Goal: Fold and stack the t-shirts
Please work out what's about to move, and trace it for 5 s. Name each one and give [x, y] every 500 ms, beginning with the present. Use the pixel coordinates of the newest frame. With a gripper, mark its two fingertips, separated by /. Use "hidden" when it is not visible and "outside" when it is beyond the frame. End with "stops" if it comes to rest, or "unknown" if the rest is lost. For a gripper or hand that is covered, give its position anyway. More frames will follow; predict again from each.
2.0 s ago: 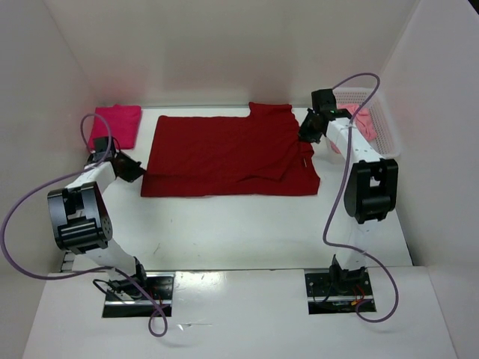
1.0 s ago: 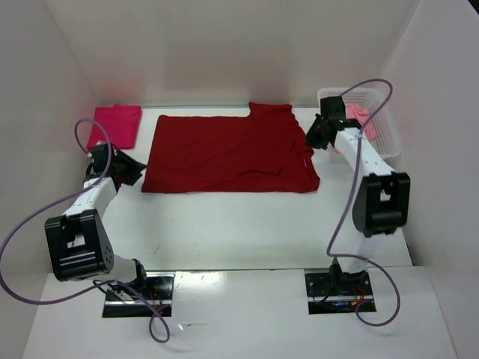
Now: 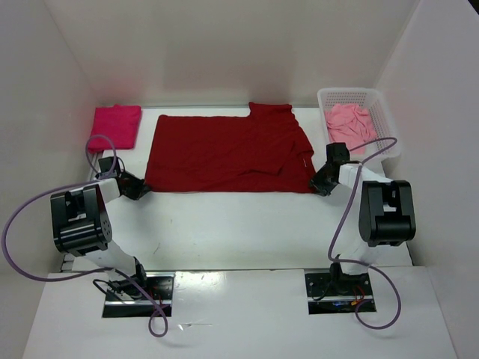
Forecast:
dark red t-shirt: [233, 152] [233, 156] [233, 168] [234, 170] [234, 170] [234, 170] [234, 170] [234, 170] [234, 170] [232, 171] [228, 182]
robot's left gripper: [150, 188]/[150, 188] [145, 194]/[145, 194] [135, 213]/[143, 198] [176, 179]/[176, 179] [199, 195]/[200, 195] [184, 200]/[185, 199] [183, 203]/[185, 202] [182, 201]/[184, 200] [185, 195]/[186, 194] [192, 205]/[193, 204] [178, 229]/[179, 227]
robot's right gripper: [311, 187]/[315, 192] [318, 193]/[318, 193] [318, 199]/[324, 210] [285, 189]/[286, 189] [277, 193]/[281, 196] [278, 194]/[283, 197] [276, 191]/[277, 192] [253, 165]/[258, 168] [258, 178]/[258, 178] [256, 204]/[256, 204] [250, 218]/[250, 218]

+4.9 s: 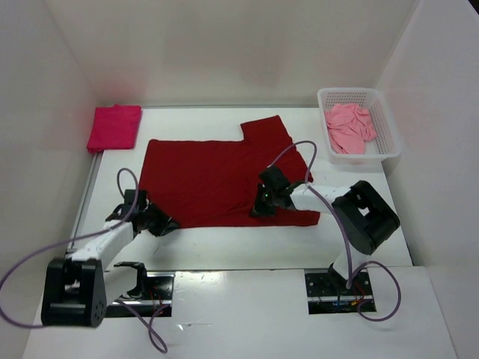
dark red t-shirt: [228, 180] [232, 191] [232, 191] [232, 191] [232, 191] [232, 191] [232, 191] [232, 191] [232, 191] [230, 194] [228, 200]
robot's left gripper: [178, 226]/[179, 225] [172, 167]/[174, 165] [159, 149]/[162, 146] [153, 146]/[156, 143] [152, 146]/[159, 142] [159, 145]/[159, 145] [158, 143]/[158, 143] [159, 142]/[159, 142] [159, 142]/[159, 142] [155, 147]/[155, 147] [148, 160]/[148, 160]
robot's right gripper: [251, 215]/[251, 215] [254, 204]/[257, 205] [257, 175]/[257, 175] [255, 169]/[256, 169] [267, 136]/[272, 138] [277, 120]/[285, 124] [282, 121]/[291, 124] [284, 125]/[286, 126] [284, 120]/[284, 120] [314, 126]/[314, 126] [311, 165]/[311, 165]

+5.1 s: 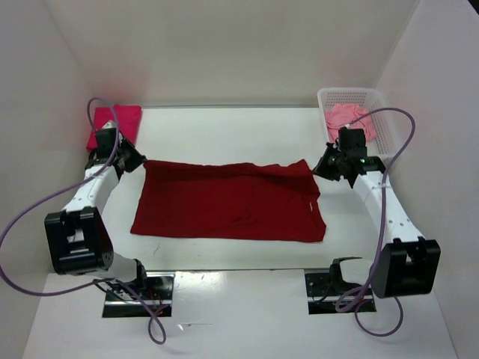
robot's left gripper: [145, 159]/[145, 159] [141, 181]/[141, 181] [133, 181]/[137, 177] [167, 180]/[170, 177] [169, 185]/[173, 182] [169, 185]/[173, 181] [170, 184]/[173, 181] [171, 178]/[175, 175] [184, 177]/[188, 174] [168, 174]/[170, 170] [169, 162]/[173, 158]
robot's right gripper: [313, 171]/[313, 171] [313, 196]/[313, 196] [315, 207]/[315, 208] [273, 188]/[280, 190] [269, 183]/[277, 185] [267, 189]/[268, 189] [255, 213]/[257, 213] [273, 194]/[273, 194] [299, 179]/[303, 181] [309, 183]/[309, 183] [307, 171]/[308, 172]

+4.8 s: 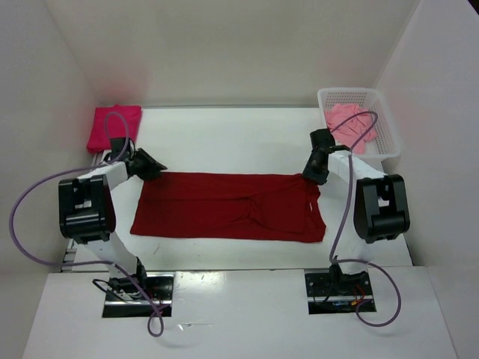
dark red t-shirt: [228, 207] [228, 207] [209, 178] [205, 170] [205, 169] [205, 169] [230, 189] [234, 194] [227, 188] [220, 182] [220, 182]
robot's left gripper: [164, 172]/[167, 168] [179, 173]/[183, 170] [187, 164]/[191, 161] [186, 166]/[187, 165] [183, 167]/[183, 167] [182, 171]/[183, 171] [191, 172]/[199, 168] [214, 146]/[222, 142] [232, 132]/[232, 132] [187, 136]/[196, 126] [182, 199]/[186, 196]
robot's right gripper: [307, 179]/[314, 182] [276, 198]/[276, 198] [248, 155]/[248, 155] [246, 140]/[250, 141] [199, 212]/[207, 214] [195, 204]/[195, 204] [258, 229]/[261, 230] [270, 204]/[275, 207] [271, 202]/[276, 204] [270, 199]/[276, 202] [253, 227]/[264, 231]

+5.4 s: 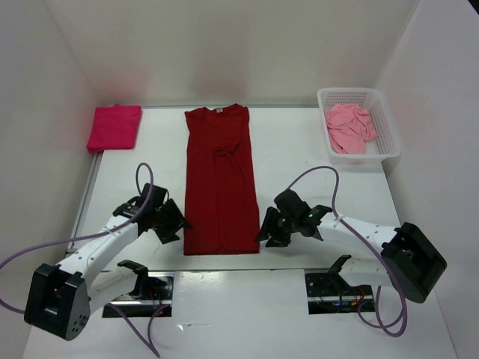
dark red t-shirt: [220, 182] [220, 182] [220, 183] [222, 171] [222, 155] [222, 155] [223, 154] [224, 156] [230, 172] [233, 177] [233, 177]
robot's left gripper: [180, 237]/[191, 228] [185, 252]/[189, 247] [188, 250]/[188, 250] [194, 203]/[194, 203] [190, 158]/[190, 158] [186, 158]/[192, 152] [219, 180]/[223, 177] [217, 193]/[220, 190] [206, 210]/[215, 206] [195, 225]/[205, 219] [201, 222]/[202, 221]
robot's right gripper: [255, 240]/[265, 245] [256, 244]/[262, 247] [258, 247]/[258, 247] [260, 204]/[260, 204] [257, 153]/[257, 153] [254, 145]/[258, 147] [258, 163]/[258, 163] [254, 192]/[254, 192] [264, 215]/[267, 216] [270, 217]/[278, 221] [271, 219]/[271, 219]

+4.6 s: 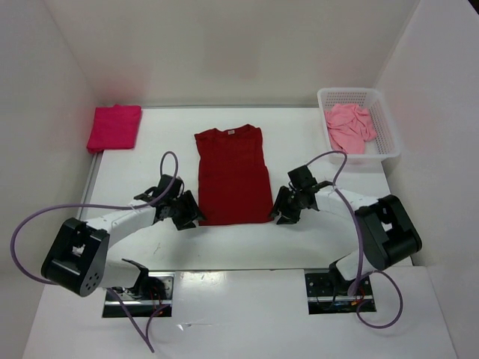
dark red t-shirt: [233, 177] [233, 178] [236, 179] [238, 173] [240, 164] [241, 162] [239, 170] [240, 182] [237, 184] [235, 183] [243, 181]
robot's left gripper: [196, 225]/[205, 219] [202, 222]/[202, 222] [198, 229]/[198, 229] [197, 161]/[197, 161] [206, 145]/[206, 145] [204, 128]/[210, 123] [220, 181]/[225, 178] [213, 185]/[221, 179] [206, 177]/[215, 170] [187, 182]/[201, 172] [203, 196]/[215, 188]
robot's right gripper: [269, 217]/[277, 222] [271, 219]/[271, 219] [271, 233]/[271, 233] [274, 158]/[274, 158] [272, 144]/[272, 144] [272, 136]/[273, 137] [248, 180]/[248, 180] [253, 188]/[253, 188] [256, 168]/[256, 168] [253, 154]/[259, 157] [264, 157]/[273, 160]

